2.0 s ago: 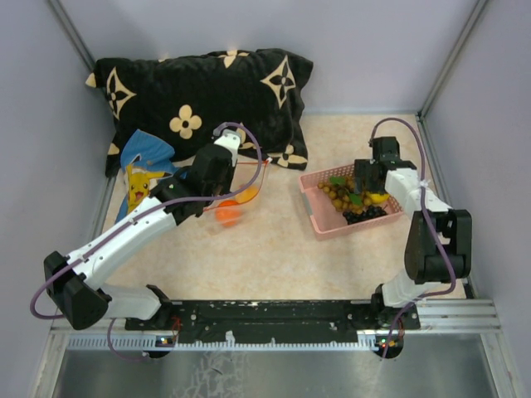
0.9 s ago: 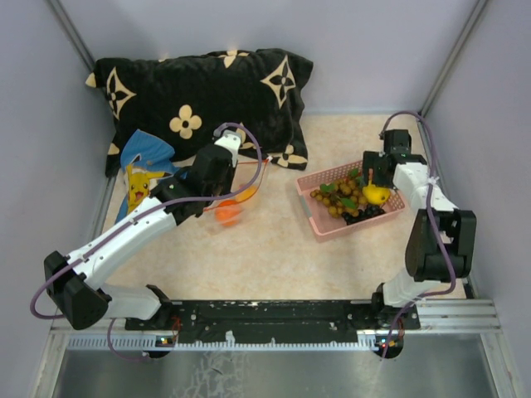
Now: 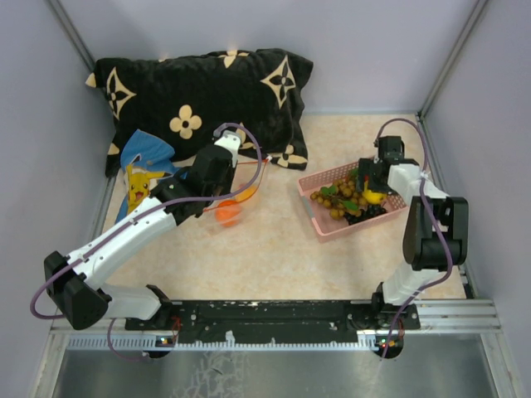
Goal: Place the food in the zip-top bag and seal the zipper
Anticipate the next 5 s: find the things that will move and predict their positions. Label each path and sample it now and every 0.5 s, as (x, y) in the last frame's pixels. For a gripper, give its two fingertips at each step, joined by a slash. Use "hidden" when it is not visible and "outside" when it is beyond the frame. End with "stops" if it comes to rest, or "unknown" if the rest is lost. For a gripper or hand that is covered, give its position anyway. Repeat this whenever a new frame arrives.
clear zip-top bag with orange zipper: (236, 196) (236, 196) (236, 195) (239, 195) (241, 195) (241, 196) (242, 196) (242, 196) (245, 196) (250, 197) (244, 197)
yellow fruit: (374, 194) (364, 180) (323, 169) (276, 166) (261, 181) (252, 190) (245, 205) (245, 209) (249, 211) (253, 216) (240, 216)
dark orange fruit: (228, 213) (228, 213) (230, 213) (234, 212) (234, 213) (234, 214) (231, 215) (230, 216) (243, 213) (262, 208) (247, 209)
light orange fruit: (245, 192) (245, 193) (248, 193) (251, 193) (250, 195) (250, 196) (248, 195) (247, 194) (253, 192) (262, 188) (252, 190)
robot's left gripper: (226, 177)/(226, 177) (227, 178)/(227, 178) (229, 175)/(229, 175) (231, 175)/(231, 175) (234, 177)/(234, 177) (236, 178)/(236, 178) (236, 178)/(236, 178) (235, 179)/(235, 179) (230, 182)/(230, 182) (230, 190)/(230, 190) (231, 171)/(231, 171)
robot's right gripper: (362, 191)/(387, 193) (363, 178)/(389, 180) (307, 170)/(332, 166) (256, 170)/(277, 158) (246, 193)/(264, 181) (242, 197)/(261, 185) (247, 187)/(269, 175) (263, 178)/(279, 173) (256, 163)/(257, 163) (263, 180)/(265, 180) (264, 164)/(264, 163)

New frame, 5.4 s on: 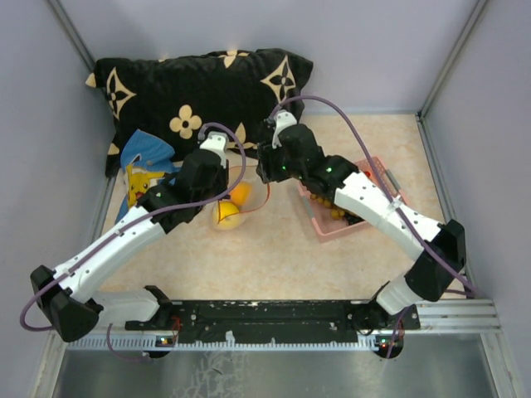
brown longan bunch with green leaves: (339, 197) (339, 197) (339, 197) (339, 197) (339, 197) (339, 197) (339, 197) (339, 198) (336, 199) (330, 186) (309, 163)
dark orange fruit: (227, 210) (223, 218) stops
robot's left gripper: (227, 180)/(227, 180) (222, 180)/(222, 180) (222, 177)/(222, 177) (210, 176)/(210, 176) (215, 177)/(215, 177) (217, 176)/(217, 176) stops
robot's right gripper: (257, 170)/(272, 165) (273, 178)/(296, 171) (245, 181)/(272, 177) (259, 182)/(286, 176) (250, 179)/(275, 170) (280, 178)/(305, 169) (323, 199)/(346, 191) (329, 201)/(343, 193) (338, 200)/(339, 199) (340, 185)/(341, 184) (322, 165)/(324, 164)

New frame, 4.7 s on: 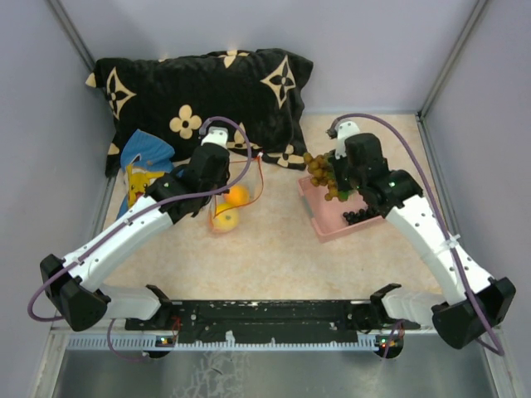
clear zip-top bag with orange zipper: (234, 193) (237, 191) (238, 190) (240, 192) (234, 196) (232, 198) (232, 200) (231, 203) (230, 207) (231, 208) (238, 201)
yellow fruit: (225, 217) (228, 215) (230, 214) (236, 217) (230, 218) (226, 218) (224, 219) (222, 220) (221, 220) (222, 219) (231, 214)
brown longan bunch with green leaves: (327, 175) (295, 153) (269, 151) (257, 154) (256, 172) (254, 187) (252, 197) (246, 207) (246, 213) (247, 212) (251, 199)
dark orange fruit: (221, 220) (224, 217) (226, 216) (231, 221) (222, 221) (216, 219) (215, 218) (212, 215) (211, 213) (210, 213) (218, 215)
robot's left gripper: (220, 176)/(220, 176) (223, 174)/(223, 174) (225, 173)/(225, 173) (226, 175)/(226, 175) (228, 176)/(228, 176) (227, 176)/(227, 176) (229, 178)/(229, 178) (226, 181)/(226, 181) (230, 182)/(230, 182) (237, 189)/(237, 189) (239, 193)/(239, 193)
robot's right gripper: (336, 175)/(338, 174) (309, 157)/(311, 157) (282, 158)/(283, 159) (271, 161)/(272, 161) (269, 180)/(270, 180) (269, 191)/(270, 191) (267, 198)/(268, 198) (261, 206)/(262, 207) (260, 218)/(261, 218) (258, 210)/(259, 210) (262, 193)/(263, 194)

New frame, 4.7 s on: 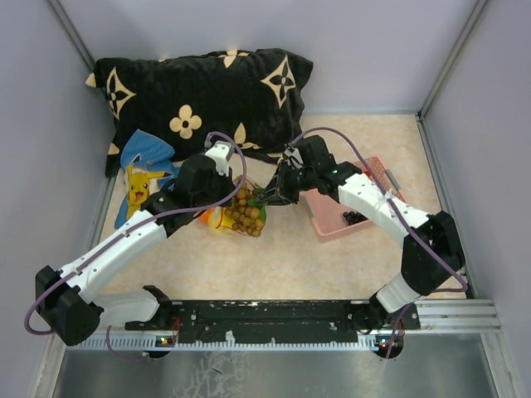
clear zip-top bag with orange zipper: (231, 207) (241, 197) (247, 193) (254, 199) (260, 205) (256, 204) (253, 205) (251, 206) (253, 204) (260, 191) (261, 192)
yellow fruit: (222, 219) (237, 212) (244, 208) (260, 212) (274, 216) (268, 216) (265, 219) (264, 221) (266, 219) (280, 205) (279, 207)
brown longan bunch with green leaves: (246, 209) (253, 193) (260, 182) (257, 187) (255, 191) (253, 190) (250, 191) (248, 192) (249, 190) (256, 180) (257, 181)
dark orange fruit: (210, 213) (223, 216) (227, 222) (244, 230) (258, 236) (252, 235) (249, 237) (246, 239) (249, 237) (268, 223) (265, 222)
robot's left gripper: (237, 190)/(237, 190) (241, 192)/(241, 192) (254, 177)/(254, 177) (254, 189)/(254, 189) (250, 190)/(250, 190) (242, 189)/(242, 189) (240, 189)/(240, 189) (236, 190)/(236, 190) (236, 190)/(236, 190) (232, 184)/(232, 184) (230, 183)/(230, 183)
robot's right gripper: (258, 201)/(259, 202) (266, 185)/(266, 186) (268, 178)/(269, 179) (270, 174)/(271, 174) (258, 184)/(259, 184) (260, 179)/(261, 179) (248, 190)/(255, 188) (262, 169)/(275, 165) (264, 189)/(272, 187) (267, 170)/(268, 170) (275, 169)/(276, 169)

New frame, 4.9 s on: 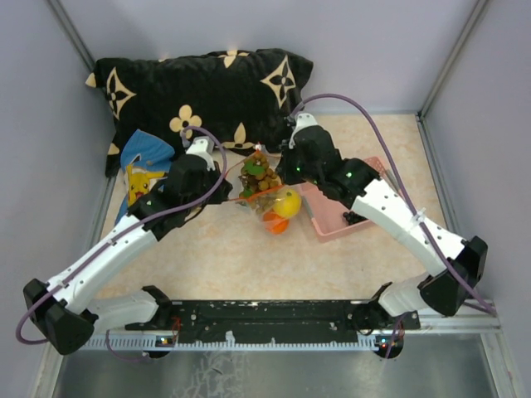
clear zip-top bag with orange zipper: (265, 188) (248, 201) (239, 207) (240, 208) (240, 209) (240, 210) (240, 209) (240, 209) (235, 206) (226, 202) (240, 199)
yellow fruit: (286, 203) (258, 218) (243, 226) (243, 226) (240, 228) (238, 229) (238, 228) (238, 227) (230, 219) (214, 207) (240, 211)
brown longan bunch with green leaves: (260, 177) (250, 191) (245, 198) (247, 200) (249, 204) (250, 206) (249, 206) (248, 206) (242, 201) (234, 193) (244, 190)
dark orange fruit: (275, 221) (238, 226) (219, 230) (219, 228) (218, 223) (218, 219) (218, 220) (218, 219) (211, 209) (200, 195) (222, 210)
robot's left gripper: (230, 185)/(230, 185) (233, 192)/(233, 192) (234, 192)/(234, 192) (235, 190)/(235, 190) (236, 186)/(236, 186) (236, 185)/(236, 185) (236, 185)/(236, 185) (236, 184)/(236, 184) (237, 183)/(237, 183) (247, 184)/(247, 184) (244, 187)/(244, 187)
robot's right gripper: (277, 169)/(277, 169) (268, 186)/(275, 185) (259, 178)/(270, 177) (262, 184)/(273, 184) (273, 176)/(286, 176) (272, 206)/(283, 208) (266, 210)/(273, 211) (261, 207)/(266, 208) (254, 207)/(255, 207) (250, 198)/(251, 198) (267, 191)/(267, 191)

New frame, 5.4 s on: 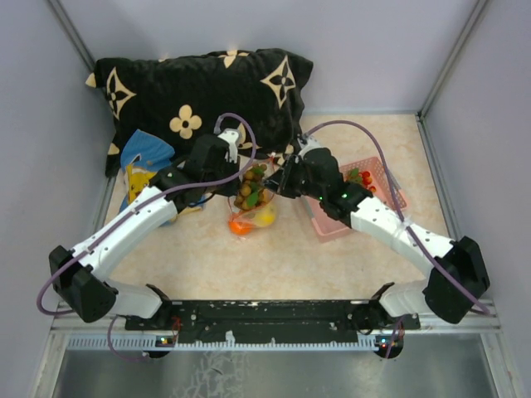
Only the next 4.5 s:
clear zip-top bag with orange zipper: (251, 197) (245, 198) (240, 199) (237, 199) (238, 199) (245, 196) (244, 197) (243, 197) (243, 198) (240, 202)
yellow fruit: (264, 214) (257, 212) (251, 213) (248, 213) (249, 213) (257, 208) (255, 209) stops
brown longan bunch with green leaves: (252, 187) (244, 193) (242, 195) (241, 196) (241, 196) (242, 192) (240, 192) (238, 193) (236, 195) (234, 200)
dark orange fruit: (241, 223) (233, 223) (227, 222) (224, 222) (223, 222) (236, 221) (233, 221) (233, 221) (235, 222) (236, 225)
robot's left gripper: (241, 185)/(241, 185) (236, 190)/(236, 190) (235, 187)/(235, 187) (230, 190)/(230, 190) (229, 189)/(229, 189) (222, 188)/(222, 188) (212, 170)/(224, 170) (244, 169)/(249, 169) (251, 187)/(254, 187) (250, 196)/(254, 196)
robot's right gripper: (264, 183)/(264, 183) (247, 191)/(248, 191) (247, 187)/(258, 186) (264, 170)/(274, 169) (261, 189)/(265, 188) (265, 174)/(265, 174) (264, 186)/(264, 186) (260, 185)/(261, 185) (260, 185)/(261, 185) (255, 182)/(255, 182)

